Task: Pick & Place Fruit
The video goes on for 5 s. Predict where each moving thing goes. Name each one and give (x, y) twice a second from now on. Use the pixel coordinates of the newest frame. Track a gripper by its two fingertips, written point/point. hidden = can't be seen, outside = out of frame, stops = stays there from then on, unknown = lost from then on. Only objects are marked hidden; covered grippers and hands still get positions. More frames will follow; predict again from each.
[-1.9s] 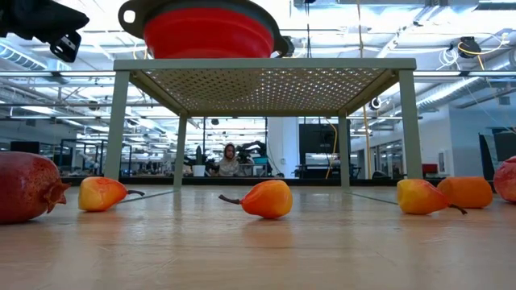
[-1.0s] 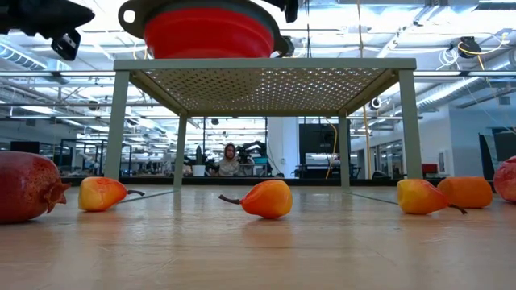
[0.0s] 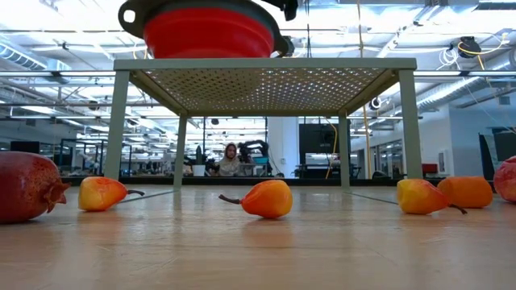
robot's left gripper: outside outside outside outside outside outside outside outside outside (225, 2)/(215, 8) (208, 14)/(200, 18)
robot's right gripper: outside outside outside outside outside outside outside outside outside outside/(251, 12) outside/(257, 2)

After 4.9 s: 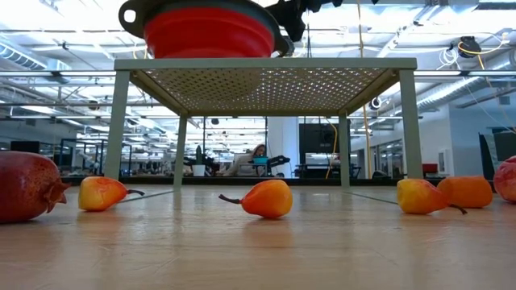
robot's left gripper: (211, 11)/(202, 15) (205, 19)/(197, 20) (206, 23)/(200, 22) (211, 36)/(206, 35) (211, 38)/(207, 34) (216, 50)/(215, 45) (216, 49)/(219, 40) (222, 60)/(226, 51) (221, 60)/(225, 51) (220, 62)/(226, 50) (214, 31)/(218, 17)
robot's right gripper: outside/(253, 9) outside outside (365, 5)/(365, 5) (373, 23)/(373, 23) (378, 26)/(378, 26) (378, 25)/(378, 25) (377, 19)/(377, 20) stops

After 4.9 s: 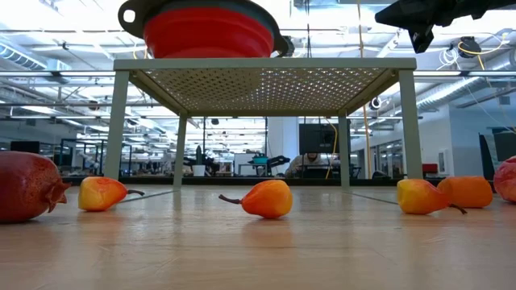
robot's left gripper: (219, 43)/(223, 29) (187, 9)/(188, 0) outside outside (117, 8)/(116, 7) (102, 27)/(101, 26) (106, 45)/(106, 44) stops
robot's right gripper: (377, 18)/(377, 18) (376, 19)/(375, 20) (374, 24)/(374, 24) (376, 25)/(376, 25) (380, 25)/(380, 25) (427, 42)/(427, 42) (505, 66)/(505, 66) (514, 85)/(501, 89) outside/(513, 132) outside/(502, 176) outside/(505, 187)

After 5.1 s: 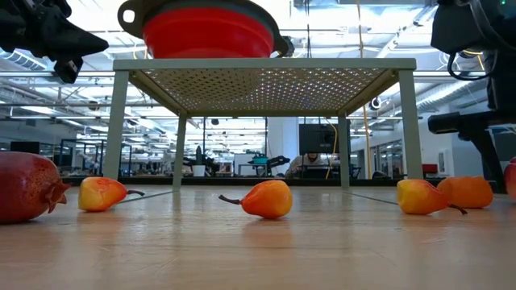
red-yellow apple: (514, 179) (511, 152) (514, 127) hidden (514, 14) hidden hidden hidden hidden hidden (324, 0)
robot's right gripper: outside/(506, 187) outside/(486, 160) outside outside outside outside outside outside outside outside (325, 9)/outside

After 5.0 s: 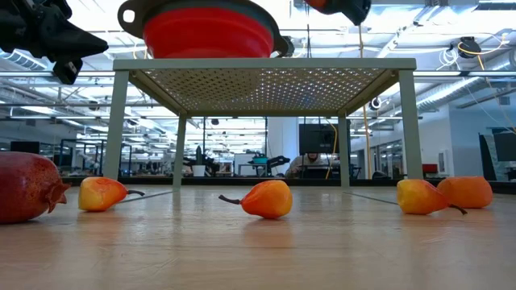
robot's left gripper: (107, 46)/(106, 44) (107, 46)/(106, 44) (107, 46)/(106, 44) (107, 46)/(106, 44) (106, 47)/(105, 44) (107, 47)/(106, 44) (107, 47)/(106, 44) (107, 47)/(106, 45) outside outside outside
robot's right gripper: (325, 9)/outside outside outside outside outside outside/(237, 9) outside/(235, 13) stops

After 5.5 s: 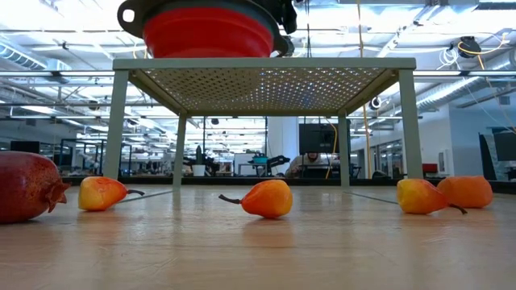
robot's left gripper: outside outside outside outside outside (235, 10)/outside (224, 38)/(241, 18) (229, 46)/(247, 28) (234, 44)/(252, 25) (229, 48)/(256, 19) (223, 27)/outside
robot's right gripper: outside/(234, 9) outside/(233, 8) outside/(235, 12) outside outside outside outside stops

